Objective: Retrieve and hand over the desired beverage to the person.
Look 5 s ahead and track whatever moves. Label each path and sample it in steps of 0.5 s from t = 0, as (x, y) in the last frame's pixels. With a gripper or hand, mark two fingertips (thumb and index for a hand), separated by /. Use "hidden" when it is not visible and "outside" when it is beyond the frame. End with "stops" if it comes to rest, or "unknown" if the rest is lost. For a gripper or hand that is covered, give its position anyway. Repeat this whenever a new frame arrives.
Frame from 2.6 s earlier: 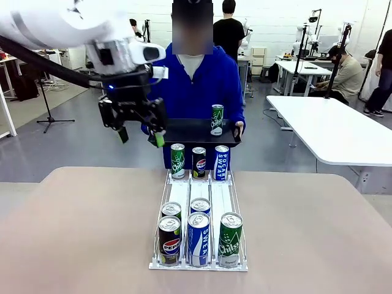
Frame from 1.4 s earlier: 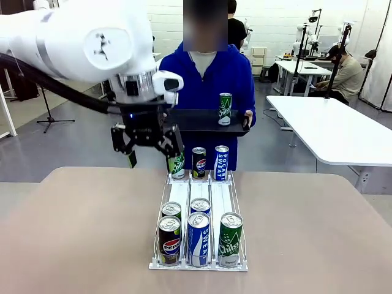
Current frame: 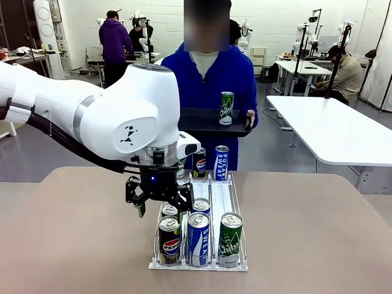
black Pepsi can: (172, 225) (172, 225) (172, 225) (172, 226) (171, 226) (167, 218) (163, 194) (176, 161) (186, 135) stops
black serving tray: (205, 123) (205, 123) (205, 123) (205, 123) (206, 123) (208, 123) (209, 124) (206, 126) (203, 130) (200, 143) (196, 151)
green Chilsung can: (227, 108) (227, 108) (227, 108) (227, 108) (227, 108) (229, 109) (232, 109) (232, 110) (233, 114) (233, 125) (231, 132)
hand on the left: outside outside outside outside outside outside outside outside (157, 120)/(152, 130) (147, 131)/(141, 143) (141, 139)/(135, 151)
hand on the right: (247, 114)/(247, 126) (247, 114)/(247, 126) (247, 114)/(247, 126) (247, 114)/(247, 126) (248, 114)/(247, 126) (250, 115)/(249, 127) (253, 116)/(253, 128) (255, 116)/(255, 129) (257, 119)/(257, 134) (259, 130)/(260, 147) (257, 136)/(259, 154)
robot's left gripper: (179, 221)/(145, 215) (181, 224)/(147, 220) (182, 227)/(147, 223) (174, 227)/(163, 226) (180, 227)/(159, 224) (179, 227)/(158, 224) (173, 165)/(147, 162) (186, 121)/(160, 118) (201, 115)/(176, 113) stops

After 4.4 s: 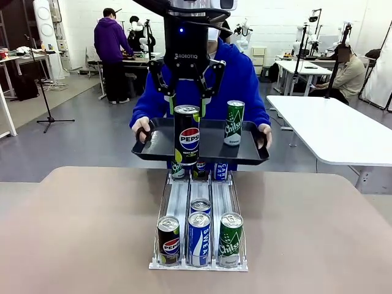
black Pepsi can: (187, 135) (186, 135) (186, 135) (177, 130) (168, 125) (162, 128) (163, 135) (165, 137) (168, 128) (175, 122) (184, 118)
black serving tray: (200, 142) (197, 151) (195, 152) (194, 153) (193, 154) (193, 152) (199, 152) (202, 150) (204, 141) (209, 134) (215, 128)
green Chilsung can: (234, 123) (232, 132) (230, 132) (229, 133) (229, 135) (229, 134) (233, 133) (236, 131) (236, 123) (238, 116) (240, 110)
hand on the left: (148, 129)/(143, 141) (141, 138)/(136, 151) (138, 141)/(133, 153) (138, 141)/(132, 153) (137, 141)/(131, 153) (138, 138)/(133, 150) (141, 137)/(138, 151) (144, 135)/(142, 149) (147, 127)/(145, 140) (153, 122)/(151, 134) (161, 120)/(160, 130)
hand on the right: (260, 128)/(260, 146) (258, 136)/(259, 154) (254, 135)/(257, 153) (254, 136)/(257, 155) (255, 138)/(256, 157) (256, 137)/(256, 157) (259, 136)/(261, 155) (260, 134)/(263, 153) (258, 125)/(261, 143) (256, 119)/(261, 135) (254, 113)/(262, 127)
robot's left gripper: (201, 116)/(176, 114) (201, 116)/(176, 114) (201, 116)/(176, 114) (195, 113)/(171, 112) (179, 108)/(159, 108) (171, 115)/(153, 115) (172, 122)/(154, 122) (177, 121)/(151, 121) (180, 120)/(149, 119) (178, 99)/(145, 99) (149, 94)/(116, 92)

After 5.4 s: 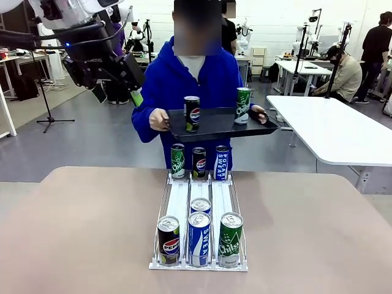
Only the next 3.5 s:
black Pepsi can: (192, 114) (229, 113) (264, 115) (300, 121) (316, 125) (329, 128) (340, 130) (351, 133)
black serving tray: (221, 124) (247, 120) (267, 117) (290, 121) (304, 127) (316, 130) (327, 132) (338, 134)
green Chilsung can: (243, 106) (264, 104) (277, 100) (287, 105) (296, 109) (306, 112) (316, 114) (326, 117)
hand on the left: (168, 118)/(167, 127) (203, 118)/(200, 126) (242, 123)/(237, 129) (290, 132)/(285, 137) (312, 138)/(307, 143) (327, 141)/(323, 146) (339, 143)/(335, 148) (351, 144)/(347, 150)
hand on the right: (252, 108)/(262, 121) (271, 105)/(279, 116) (284, 105)/(287, 110) (275, 104)/(280, 110) (285, 108)/(289, 114) (294, 111)/(298, 116) (304, 113)/(306, 118) (313, 114)/(313, 120)
robot's left gripper: (138, 104)/(105, 101) (142, 101)/(109, 98) (138, 98)/(106, 97) (53, 67)/(38, 80) (13, 71)/(3, 89) (28, 74)/(17, 92) (24, 74)/(12, 92) (24, 74)/(12, 92)

